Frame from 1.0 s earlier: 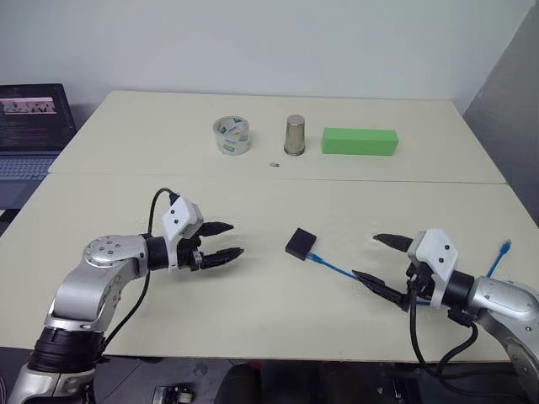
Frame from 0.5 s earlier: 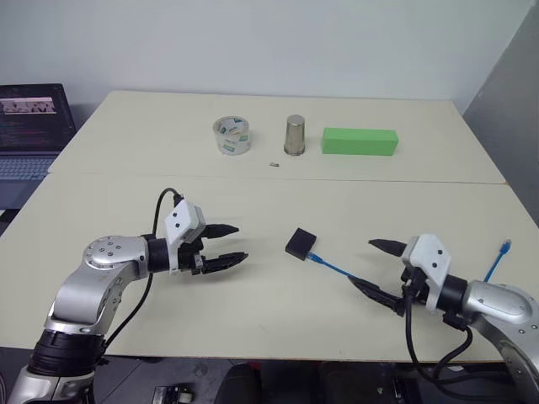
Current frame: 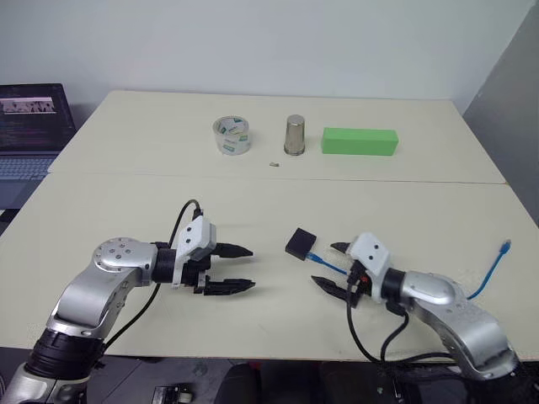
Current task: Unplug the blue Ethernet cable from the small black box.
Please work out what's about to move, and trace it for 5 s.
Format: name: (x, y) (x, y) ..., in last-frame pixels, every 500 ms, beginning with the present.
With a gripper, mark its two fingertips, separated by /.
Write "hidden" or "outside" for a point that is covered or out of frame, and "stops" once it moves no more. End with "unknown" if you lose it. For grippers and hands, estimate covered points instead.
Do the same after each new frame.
small black box: (301, 244) (301, 244) (297, 236) (279, 240) (280, 240) (282, 240) (284, 241) (285, 241) (284, 243) (284, 248) (283, 252)
blue Ethernet cable: (419, 301) (419, 301) (419, 296) (408, 282) (407, 280) (407, 277) (406, 277) (407, 278) (408, 282) (410, 286) (413, 290)
left gripper: (253, 253)/(256, 284) (255, 251)/(258, 280) (260, 239)/(268, 261) (279, 227)/(281, 242) (281, 228)/(281, 243) (283, 229)/(281, 243) (285, 231)/(282, 244) (286, 231)/(283, 245) (285, 233)/(283, 247) (284, 238)/(281, 252) (283, 242)/(280, 258)
right gripper: (329, 245)/(311, 276) (316, 248)/(305, 263) (309, 242)/(307, 248) (296, 240)/(296, 249) (299, 238)/(297, 253) (301, 236)/(297, 257) (302, 238)/(297, 260) (302, 243)/(298, 258) (301, 249)/(300, 257) (303, 252)/(301, 262) (305, 255)/(302, 268)

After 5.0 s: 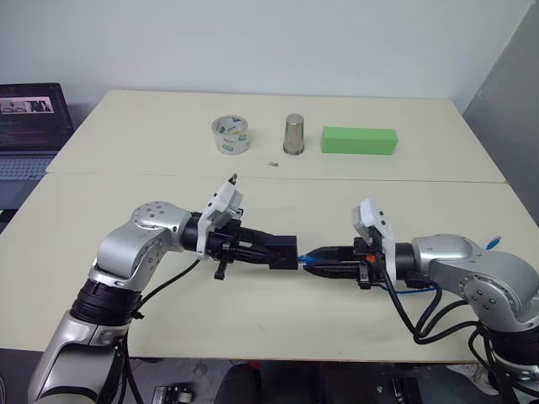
small black box: (283, 252) (284, 253) (284, 253) (284, 254) (284, 254) (284, 253) (284, 253) (284, 254) (276, 254) (270, 252) (258, 204)
blue Ethernet cable: (413, 290) (412, 291) (412, 291) (412, 292) (412, 292) (413, 291) (412, 292) (412, 292) (413, 297) (423, 279) (429, 278)
left gripper: (283, 242)/(280, 258) (284, 243)/(281, 258) (284, 243)/(282, 258) (284, 244)/(282, 259) (284, 244)/(282, 259) (284, 243)/(281, 258) (284, 243)/(281, 258) (283, 243)/(280, 259) (276, 244)/(274, 260) (271, 244)/(269, 258) (259, 198)/(262, 208)
right gripper: (305, 255)/(302, 268) (302, 251)/(298, 269) (300, 254)/(299, 267) (301, 255)/(300, 265) (303, 254)/(301, 267) (304, 252)/(302, 269) (302, 254)/(299, 269) (301, 257)/(299, 263) (309, 256)/(308, 263) (358, 193)/(355, 198) (357, 182)/(334, 204)

